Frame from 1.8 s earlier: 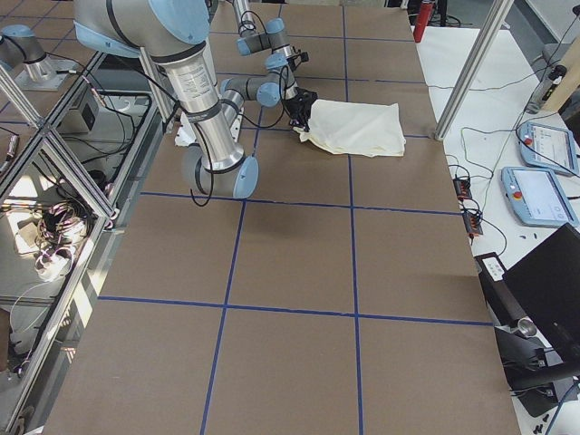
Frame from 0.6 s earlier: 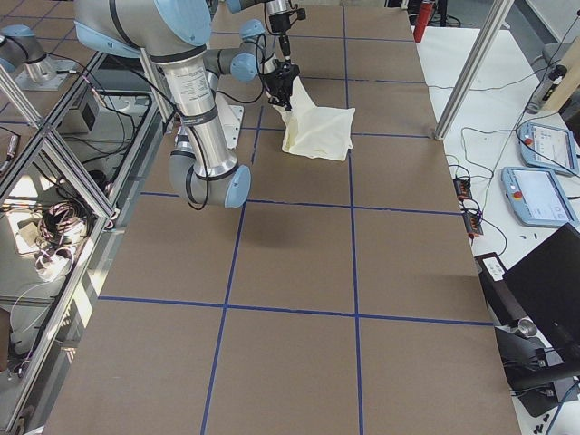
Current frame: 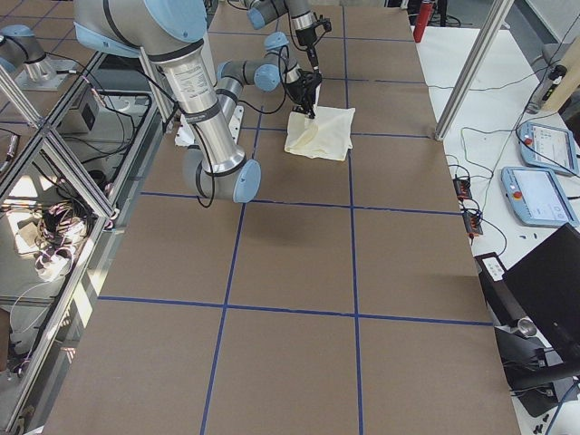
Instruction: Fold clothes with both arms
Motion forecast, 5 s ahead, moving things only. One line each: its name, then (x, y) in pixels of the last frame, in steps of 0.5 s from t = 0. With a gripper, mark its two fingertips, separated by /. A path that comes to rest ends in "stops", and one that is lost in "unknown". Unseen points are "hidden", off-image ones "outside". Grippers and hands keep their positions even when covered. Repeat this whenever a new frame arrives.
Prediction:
robot's left gripper: (319, 76)/(319, 76) (337, 83)/(337, 83) (344, 95)/(344, 96) (344, 97)/(344, 98) (345, 86)/(344, 95) (345, 85)/(344, 93) (345, 85)/(344, 93) (344, 85)/(343, 93) (339, 89)/(338, 97) (327, 100)/(325, 105) (326, 106)/(325, 108)
robot's right gripper: (314, 118)/(313, 119) (325, 125)/(325, 126) (330, 132)/(330, 133) (338, 133)/(335, 137) (341, 121)/(333, 135) (327, 124)/(322, 137) (333, 134)/(329, 146) (359, 146)/(354, 157) (383, 138)/(375, 151) (384, 130)/(376, 144) (383, 131)/(376, 145)

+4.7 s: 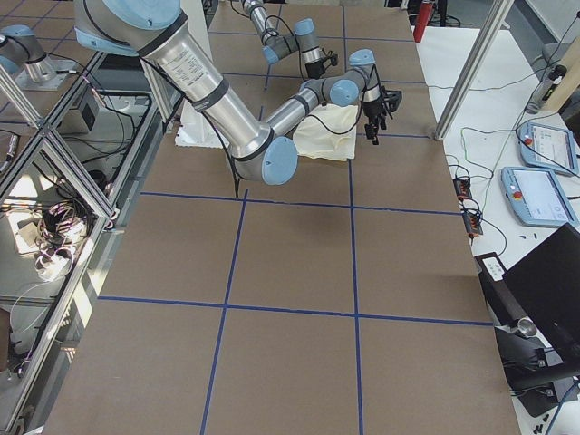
cream cloth garment: (324, 131) (324, 130) (324, 129) (324, 128) (322, 124) (322, 121) stops
robot's left gripper: (326, 103)/(325, 106) (326, 107)/(325, 108) (325, 106)/(325, 106) (325, 102)/(324, 103) (322, 99)/(322, 99) (323, 96)/(322, 98) (323, 88)/(320, 91) (314, 99)/(312, 101) (314, 101)/(312, 105) (318, 94)/(317, 97) (326, 68)/(323, 74)

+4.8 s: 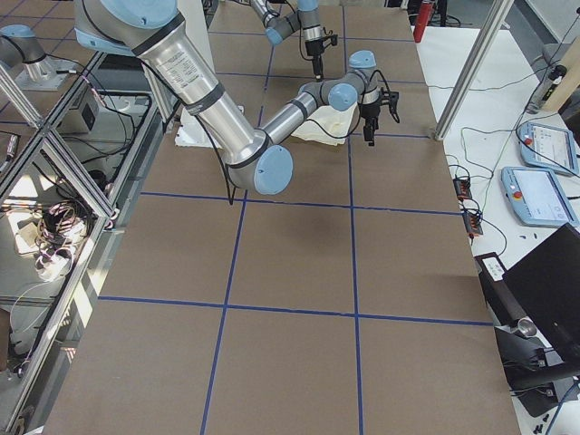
robot's left gripper: (322, 81)/(320, 85) (342, 34)/(336, 44) outside/(341, 1) outside outside outside outside stops
robot's right gripper: (376, 131)/(372, 146) (377, 155)/(381, 173) (359, 220)/(366, 246) (315, 269)/(315, 299) (309, 276)/(307, 308) (302, 281)/(299, 313) stops

